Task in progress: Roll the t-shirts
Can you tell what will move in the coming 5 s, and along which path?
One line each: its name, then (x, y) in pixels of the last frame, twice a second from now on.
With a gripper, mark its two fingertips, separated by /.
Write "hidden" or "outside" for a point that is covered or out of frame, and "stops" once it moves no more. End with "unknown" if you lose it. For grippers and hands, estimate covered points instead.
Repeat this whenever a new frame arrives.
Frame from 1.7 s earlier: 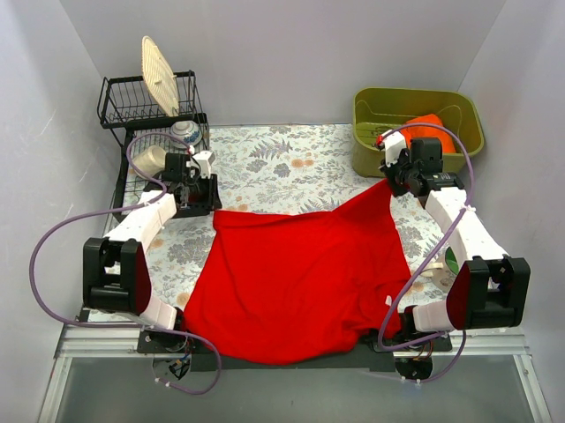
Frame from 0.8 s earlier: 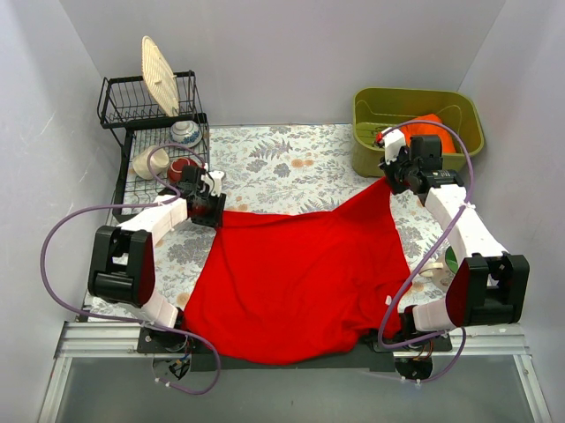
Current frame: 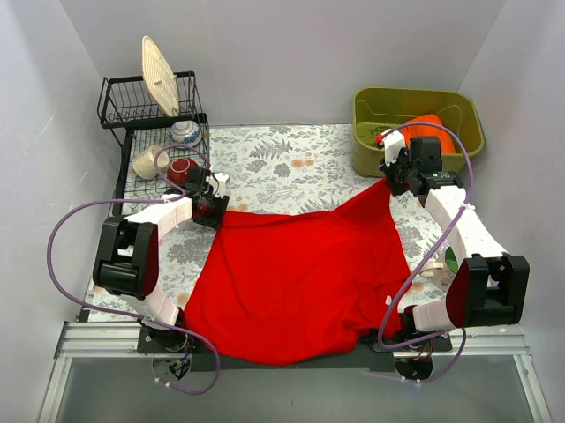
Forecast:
red t-shirt: (302, 282) (302, 282) (302, 281) (303, 255) (313, 190) (340, 192) (327, 193) (297, 161) (321, 150) (300, 192) (286, 232)
robot's left gripper: (213, 223)/(222, 226) (216, 223)/(222, 225) (216, 215)/(219, 216) (218, 176)/(219, 177) (192, 120)/(195, 120) (148, 125)/(151, 125) (112, 88)/(116, 89) (142, 43)/(145, 44) (104, 57)/(108, 59) (1, 64)/(8, 65) (132, 40)/(136, 41)
robot's right gripper: (388, 182)/(388, 182) (388, 183)/(388, 183) (388, 183)/(388, 183) (412, 157)/(412, 157) (483, 105)/(483, 105) outside outside (541, 71)/(541, 71) outside outside (538, 86)/(538, 86)

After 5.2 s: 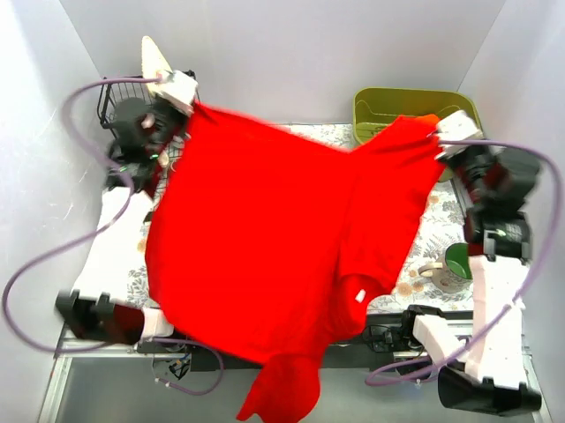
red t-shirt: (284, 244) (300, 255) (300, 249) (298, 251) (297, 253) (297, 256) (299, 253) (300, 251) (297, 259) (295, 265) (294, 269)
robot's left gripper: (191, 102)/(193, 103) (230, 152)/(231, 153) (239, 133)/(240, 134) (237, 140)/(239, 142) (226, 141)/(227, 142) (230, 152)/(231, 154) (234, 147)/(235, 149) (239, 138)/(240, 140) (231, 157)/(232, 158) (223, 179)/(223, 180) (217, 189)/(217, 191)
robot's right gripper: (460, 133)/(460, 133) (413, 188)/(413, 188) (417, 173)/(417, 173) (402, 177)/(402, 177) (392, 196)/(392, 196) (393, 206)/(393, 206) (423, 203)/(423, 203) (424, 200)/(424, 200) (411, 216)/(411, 216) (392, 241)/(392, 241) (385, 257)/(385, 257)

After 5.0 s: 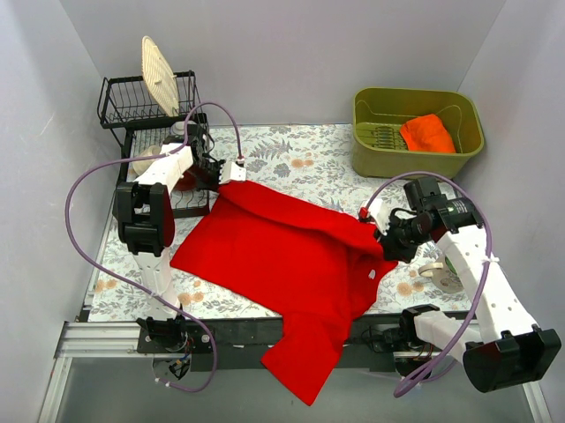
red t-shirt: (294, 269) (291, 270) (294, 268) (295, 268) (295, 268) (296, 267) (310, 246) (317, 233) stops
robot's left gripper: (217, 190)/(217, 191) (214, 192)/(214, 194) (211, 173)/(211, 183) (237, 171)/(238, 174) (236, 183)/(236, 184) (235, 183)/(236, 184) (236, 177)/(237, 178) (236, 169)/(237, 170) (243, 177)/(245, 178) (233, 225)/(234, 226) (230, 222)/(231, 223)
robot's right gripper: (384, 258)/(384, 258) (372, 275)/(372, 273) (380, 254)/(385, 239) (392, 230)/(394, 226) (389, 244)/(390, 241) (392, 238)/(393, 236) (403, 201)/(403, 201) (399, 180)/(400, 180) (408, 200)/(409, 196) (398, 248)/(398, 247) (395, 248)/(395, 248)

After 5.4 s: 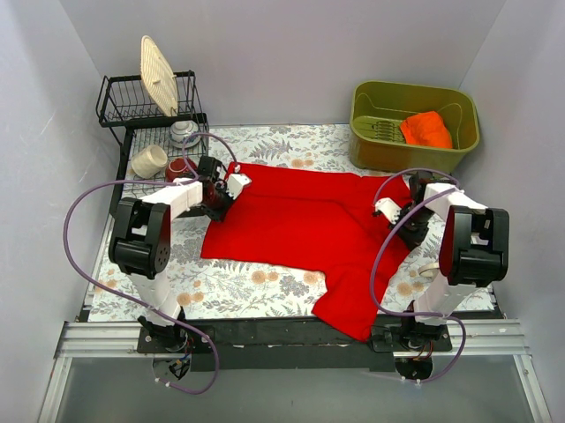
robot's left gripper: (222, 220)/(223, 221) (226, 205)/(227, 206) (229, 197)/(237, 202) (229, 198)/(237, 203) (229, 198)/(237, 202) (230, 197)/(238, 202) (231, 198)/(238, 203) (237, 175)/(240, 177) (237, 176)/(238, 177) (235, 176)/(236, 176) (233, 173)/(234, 174)
robot's right gripper: (410, 249)/(410, 249) (407, 209)/(408, 207) (371, 209)/(377, 203) (371, 214)/(376, 208) (370, 215)/(371, 214) (350, 223)/(350, 223) (328, 223)/(332, 215) (378, 197)/(380, 194) (389, 181)/(390, 180) (398, 184)/(399, 182) (398, 174)/(398, 172)

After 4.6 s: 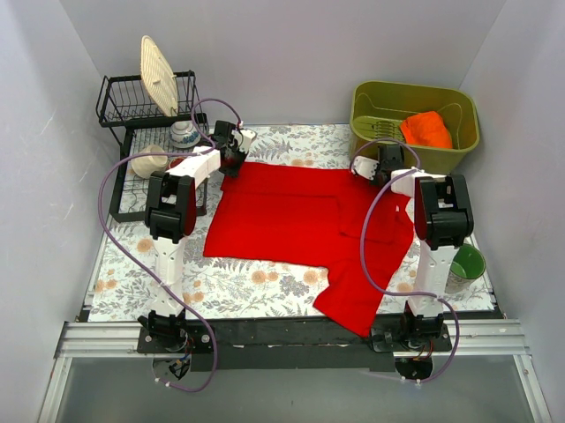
robot's left gripper: (234, 175)/(236, 176) (233, 173)/(235, 174) (232, 162)/(243, 168) (234, 193)/(244, 201) (233, 212)/(242, 219) (227, 216)/(237, 223) (225, 217)/(235, 223) (228, 219)/(238, 224) (228, 214)/(238, 220) (215, 232)/(226, 239) (207, 227)/(219, 233)
robot's right gripper: (398, 180)/(399, 178) (398, 175)/(399, 171) (396, 181)/(402, 172) (363, 278)/(357, 264) (370, 324)/(360, 318) (380, 330)/(369, 325) (378, 330)/(369, 325) (372, 329)/(366, 325) (365, 324)/(365, 324) (360, 319)/(357, 315) (371, 325)/(367, 320)

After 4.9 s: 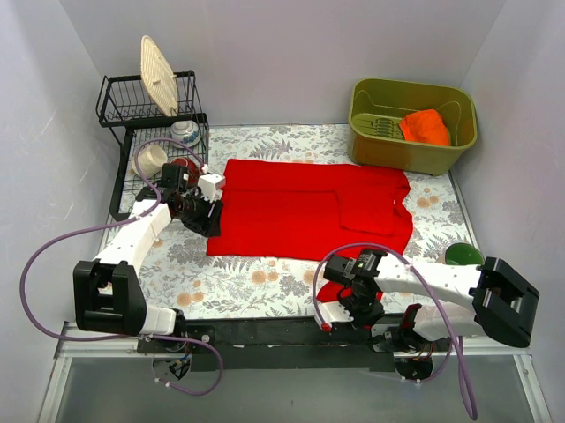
red t-shirt: (319, 226) (319, 226) (319, 226) (319, 226) (319, 224) (319, 223) (320, 222) (320, 221) (320, 216) (320, 209) (320, 204)
robot's left gripper: (208, 227)/(220, 234) (205, 231)/(217, 237) (205, 231)/(217, 238) (204, 233)/(216, 239) (194, 240)/(208, 245) (198, 250)/(207, 251) (202, 252)/(212, 252) (211, 250)/(213, 251) (208, 228)/(210, 228) (211, 211)/(213, 211) (215, 190)/(216, 190)
robot's right gripper: (370, 325)/(366, 320) (374, 331)/(367, 322) (371, 329)/(366, 322) (368, 326)/(368, 326) (354, 307)/(354, 307) (354, 295)/(354, 295) (365, 294)/(365, 294) (370, 288)/(370, 288) (386, 270)/(386, 270) (405, 236)/(405, 236) (409, 201)/(409, 201)

